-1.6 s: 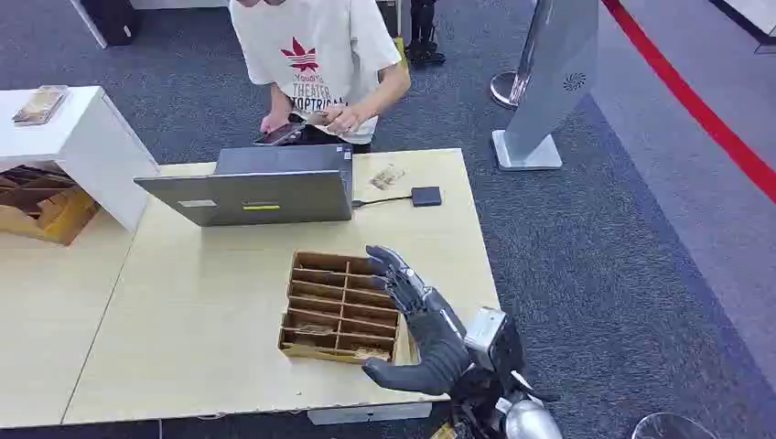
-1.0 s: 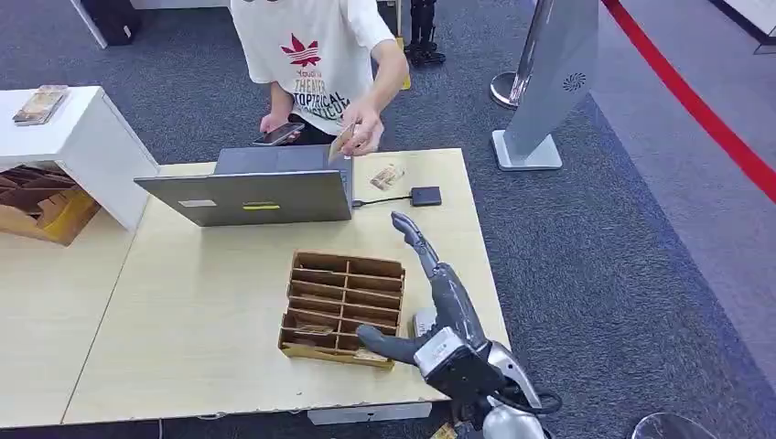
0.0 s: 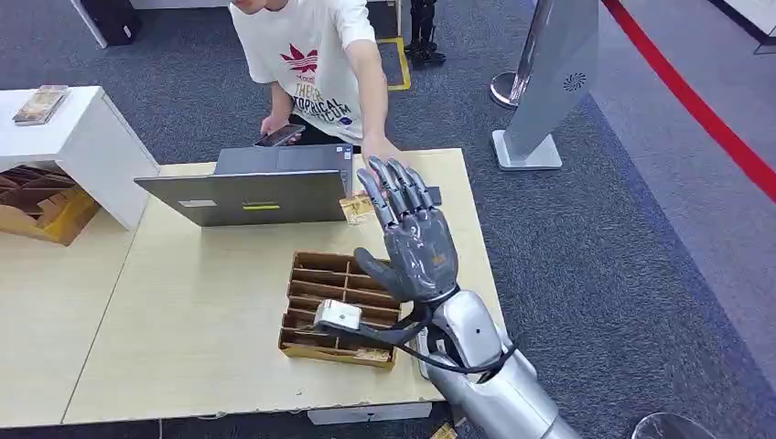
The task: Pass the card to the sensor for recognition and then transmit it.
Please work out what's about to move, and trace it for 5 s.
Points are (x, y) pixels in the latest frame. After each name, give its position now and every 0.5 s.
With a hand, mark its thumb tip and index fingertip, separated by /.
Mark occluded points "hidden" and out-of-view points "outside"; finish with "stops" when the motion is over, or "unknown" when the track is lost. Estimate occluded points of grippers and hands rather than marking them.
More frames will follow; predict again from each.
brown picture card: (364, 206) (371, 213) (378, 219) (384, 233) (433, 252) (466, 285) (462, 297) (455, 303) (457, 314) (450, 331) (442, 341)
tan picture card: hidden hidden (387, 177) (387, 177) (386, 164) (378, 149) (369, 153) (363, 169) stops
robot hand: (356, 251)/(360, 172) (368, 240)/(368, 190) (380, 230)/(375, 208) (390, 234)/(387, 221) (450, 253)/(450, 238) (479, 287)/(482, 272) (471, 300)/(472, 283) (460, 305)/(460, 286) (460, 313)/(462, 293) (453, 327)/(455, 307) (446, 335)/(447, 314)
human hand on the right: (369, 188)/(382, 194) (376, 194)/(392, 199) (384, 199)/(401, 203) (371, 171)/(377, 183) (365, 145)/(376, 163) (366, 140)/(373, 150) (363, 143)/(369, 156) (360, 157)/(364, 171) (358, 162)/(363, 174) (364, 159)/(365, 171) (364, 159)/(366, 172)

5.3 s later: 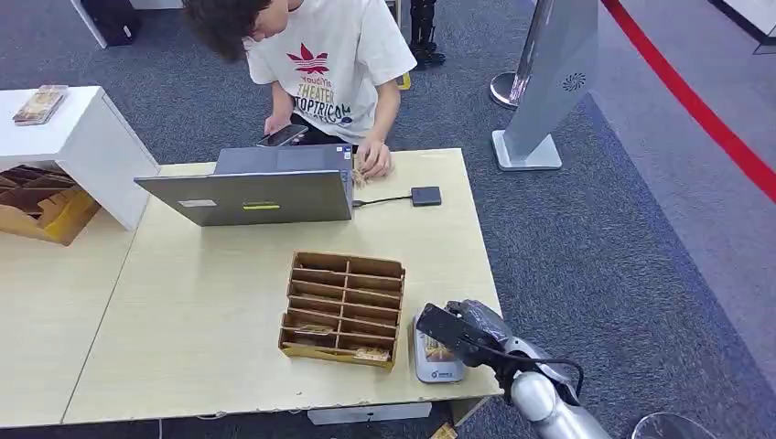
brown picture card: (439, 343) (439, 344) (439, 344) (440, 345) (441, 345) (443, 346) (444, 347) (447, 346) (482, 301) (524, 252) (512, 224)
tan picture card: (359, 172) (359, 174) (359, 175) (361, 173) (365, 167) (366, 163) (363, 167) (364, 164) (370, 162) (375, 167) (375, 173)
robot hand: (444, 337)/(445, 315) (444, 338)/(445, 316) (444, 338)/(445, 316) (444, 339)/(446, 317) (446, 340)/(448, 317) (448, 341)/(450, 318) (450, 341)/(453, 318) (454, 341)/(456, 318) (495, 300)/(498, 283) (543, 256)/(545, 244) (531, 229)/(531, 215)
human hand on the right: (360, 163)/(364, 175) (361, 161)/(365, 175) (362, 160)/(367, 175) (363, 158)/(368, 173) (365, 156)/(369, 169) (365, 154)/(369, 167) (362, 158)/(367, 171) (361, 159)/(364, 171) (366, 159)/(370, 170) (368, 166)/(378, 173) (367, 163)/(385, 173)

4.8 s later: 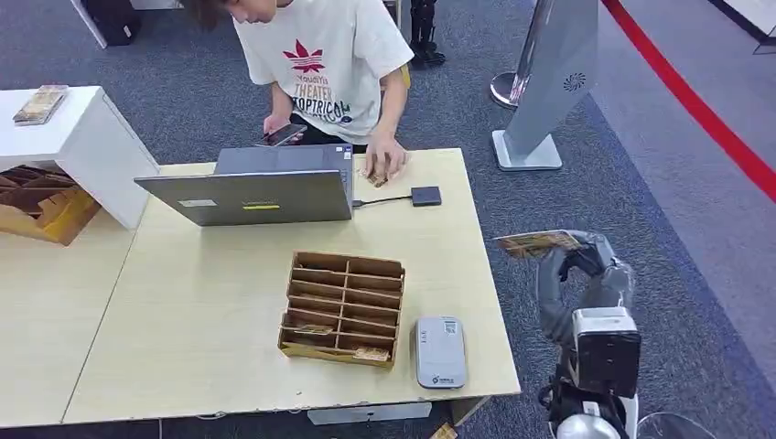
brown picture card: (537, 244) (474, 195) (416, 153) (384, 139) (378, 132) (393, 144) (388, 153) (384, 160) stops
black smartphone: (283, 135) (281, 135) (279, 135) (270, 131) (252, 120) (244, 111) (246, 114) (249, 115) (250, 109) stops
robot hand: (558, 250)/(558, 236) (492, 199)/(490, 184) (431, 157)/(429, 141) (386, 173)/(403, 133) (348, 215)/(388, 137) (344, 255)/(374, 185) (364, 300)/(377, 263) (378, 338)/(377, 327) (364, 348)/(364, 335) (355, 359)/(351, 341) (362, 357)/(359, 345)
human hand on the left: (266, 133)/(297, 138) (264, 132)/(295, 138) (263, 131)/(293, 137) (254, 127)/(281, 136) (237, 112)/(259, 128) (228, 102)/(250, 121) (230, 105)/(253, 123) (232, 105)/(256, 123) (234, 98)/(257, 119) (233, 102)/(257, 122) (238, 97)/(262, 119)
human hand on the right: (366, 172)/(380, 178) (368, 150)/(392, 165) (369, 140)/(400, 157) (368, 151)/(383, 155) (373, 137)/(383, 149) (381, 145)/(400, 157) (377, 150)/(397, 162) (375, 154)/(395, 167) stops

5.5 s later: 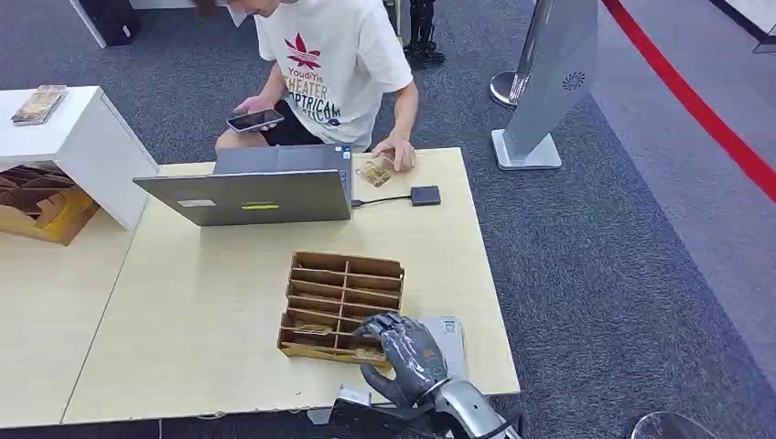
tan picture card: (372, 355) (372, 355) (372, 355) (372, 351) (397, 316) (421, 296) (426, 270) (426, 237) (408, 176) (399, 150) (373, 145)
black smartphone: (256, 120) (267, 127) (278, 133) (285, 135) (285, 135) (285, 135) (284, 134) (283, 133) (278, 133) stops
robot hand: (364, 366)/(355, 335) (370, 364)/(363, 341) (375, 360)/(371, 347) (378, 354)/(377, 344) (402, 322)/(402, 312) (428, 303)/(431, 294) (434, 278)/(438, 269) (434, 247)/(438, 238) (415, 184)/(417, 173) (402, 156)/(406, 145) (365, 204)/(373, 136)
human hand on the left: (234, 112)/(262, 129) (246, 121)/(276, 134) (258, 129)/(289, 139) (265, 132)/(298, 142) (265, 132)/(298, 142) (266, 131)/(298, 141) (263, 131)/(296, 140) (260, 131)/(294, 140) (257, 129)/(290, 138) (255, 129)/(288, 138) (263, 124)/(287, 137)
human hand on the right: (373, 153)/(396, 167) (373, 158)/(396, 171) (372, 163)/(395, 174) (371, 164)/(395, 175) (370, 165)/(395, 176) (373, 176)/(399, 181) (374, 172)/(396, 174) (372, 160)/(390, 162) (349, 128)/(386, 145) (365, 139)/(402, 140) (358, 145)/(383, 145)

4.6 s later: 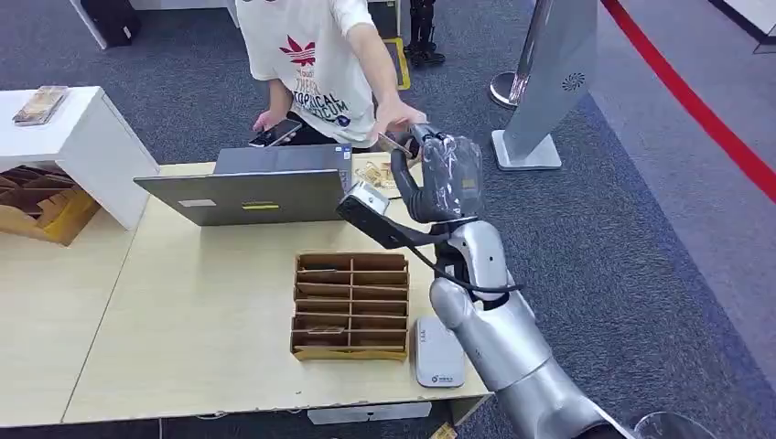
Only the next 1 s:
tan picture card: (395, 146) (365, 144) (371, 159)
robot hand: (398, 152)/(403, 141) (353, 223)/(363, 135) (348, 299)/(311, 251)
human hand on the right: (371, 142)/(404, 138) (353, 147)/(376, 148) (361, 153)/(384, 164)

